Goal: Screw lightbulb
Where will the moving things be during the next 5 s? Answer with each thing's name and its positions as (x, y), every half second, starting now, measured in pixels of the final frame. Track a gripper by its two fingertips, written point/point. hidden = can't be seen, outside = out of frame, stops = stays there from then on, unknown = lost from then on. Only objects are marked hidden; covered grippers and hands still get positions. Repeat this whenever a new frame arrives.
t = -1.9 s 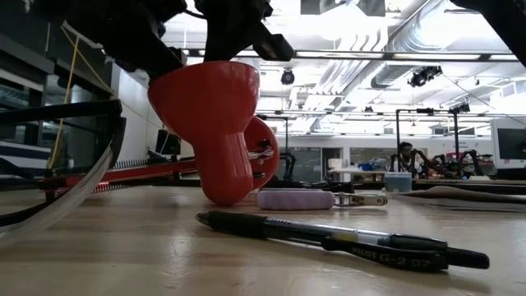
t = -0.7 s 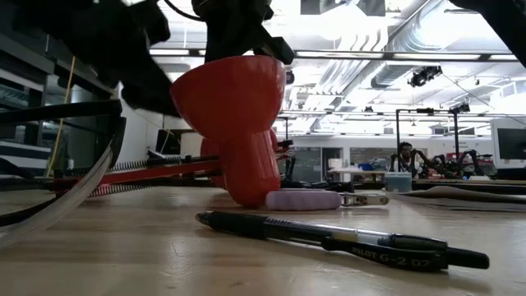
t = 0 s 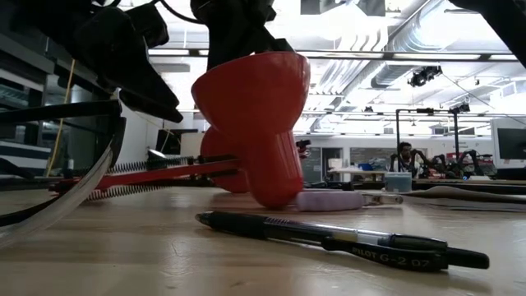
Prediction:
red desk lamp: (230, 133) (232, 133) (235, 133) (241, 131) (193, 128) (82, 140) (84, 141) (84, 141) (84, 141) (92, 139) (131, 128)
black pen: (343, 240) (343, 240) (343, 240) (343, 240) (238, 246) hidden hidden hidden hidden hidden hidden
robot's left gripper: (183, 119)/(180, 105) (170, 128)/(164, 115) (141, 147)/(140, 147) (150, 186)/(150, 186) (148, 192)/(148, 192) (157, 188)/(157, 188) (188, 155)/(188, 155) (180, 85)/(180, 85) (91, 96)/(91, 96) (32, 186)/(32, 186) (62, 208)/(62, 208)
robot's right gripper: (213, 77)/(213, 77) (213, 76)/(213, 76) (213, 75)/(213, 75) (227, 76)/(227, 76) (242, 61)/(242, 61) (240, 41)/(240, 41) (257, 49)/(257, 49) outside outside outside outside

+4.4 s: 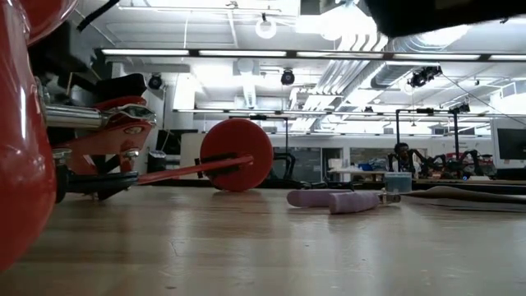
red desk lamp: (84, 141) (123, 130) (162, 118) (201, 107) (263, 107) (325, 107) (386, 107) (399, 109) (394, 109) (365, 106) (340, 104)
robot's left gripper: (31, 175)/(31, 175) (50, 213)/(50, 213) (122, 192)/(122, 192) (184, 165)/(184, 165) (208, 155)/(208, 155) (208, 157)/(208, 157) (164, 163)/(164, 163) (271, 109)/(271, 109) (253, 191)/(253, 191) (210, 206)/(210, 206) (222, 199)/(222, 199)
robot's right gripper: outside outside (104, 78)/(104, 78) (334, 13)/(334, 13) outside outside outside outside outside (449, 7)/(449, 7) outside

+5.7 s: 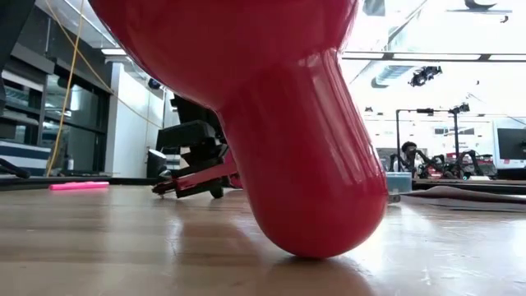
red desk lamp: (256, 99) (256, 99) (256, 99) (345, 106) (408, 116) (428, 129) (431, 133) (431, 133) (402, 129) (327, 117) (252, 106)
white light bulb: hidden hidden hidden hidden hidden (489, 55) (519, 59) (519, 59) (519, 59) hidden hidden
robot's left gripper: (220, 198)/(220, 198) (225, 194)/(225, 194) (264, 141)/(264, 141) (190, 162)/(190, 162) (201, 180)/(201, 180) (227, 190)/(227, 190) (206, 180)/(206, 180) (294, 128)/(294, 128) (305, 161)/(305, 161) (260, 176)/(260, 176) (227, 189)/(227, 189)
robot's right gripper: outside outside outside outside (485, 14)/(485, 14) (503, 16)/(503, 16) (485, 21)/(485, 21) (481, 8)/(481, 8) (434, 15)/(434, 15) (400, 22)/(400, 22) (408, 30)/(408, 30)

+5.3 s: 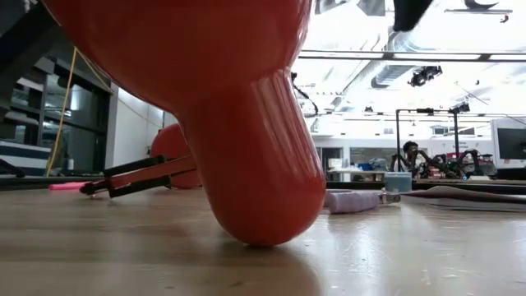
red desk lamp: (207, 99) (207, 99) (216, 100) (263, 105) (348, 111) (367, 121) (384, 131) (393, 138) (394, 143) stops
white light bulb: hidden hidden hidden hidden hidden hidden (414, 68) (459, 82) (482, 87) (500, 90) (500, 90)
robot's left gripper: (235, 185)/(235, 185) (251, 123)/(251, 123) (246, 11)/(246, 11) outside outside outside outside (196, 18)/(196, 18) (218, 38)/(218, 38) outside (217, 27)/(217, 27)
robot's right gripper: (401, 27)/(401, 27) outside outside outside (418, 46)/(418, 46) (397, 66)/(397, 66) (429, 67)/(429, 67) (503, 57)/(503, 57) outside outside outside

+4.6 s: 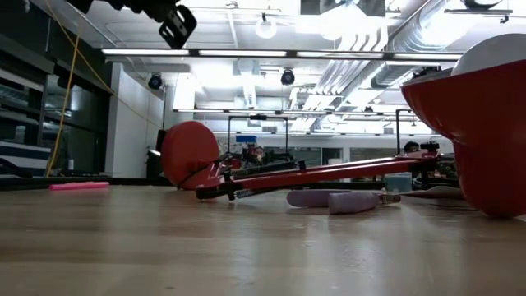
white light bulb: (500, 90) (500, 90) (500, 90) (500, 90) (496, 91) (502, 98) (502, 98) (502, 98) (502, 98) (504, 99) (508, 101)
robot's left gripper: outside (218, 40)/(218, 40) (239, 29)/(239, 29) (241, 25)/(241, 25) (242, 27)/(242, 27) (243, 28)/(243, 28) (245, 25)/(245, 25) (254, 8)/(254, 8) (252, 18)/(252, 18) (249, 24)/(249, 24) (249, 25)/(249, 25)
robot's right gripper: outside outside outside (511, 34)/(511, 34) (505, 37)/(505, 37) (507, 36)/(507, 36) (487, 15)/(487, 15) outside (496, 14)/(516, 33) (488, 52)/(505, 62) (507, 67)/(518, 71)

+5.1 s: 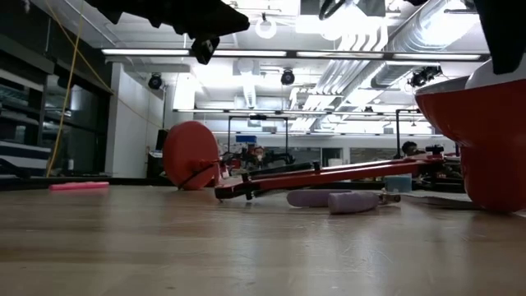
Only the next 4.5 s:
white light bulb: (508, 102) (501, 113) (490, 113) (495, 112) (501, 112) (504, 112) stops
robot's left gripper: (249, 25)/(249, 25) (249, 25)/(249, 25) (250, 19)/(250, 19) (303, 30)/(303, 30) (374, 9)/(374, 9) (408, 43)/(408, 43) (419, 77)/(419, 77) (436, 72)/(436, 72) (439, 79)/(439, 79) (439, 83)/(439, 83)
robot's right gripper: (506, 69)/(519, 71) (494, 72)/(502, 71) (471, 64)/(471, 64) (515, 24)/(515, 24) outside (521, 30)/(521, 30) (524, 17)/(524, 17) (511, 39)/(511, 39) (520, 58)/(520, 58) (521, 70)/(521, 70)

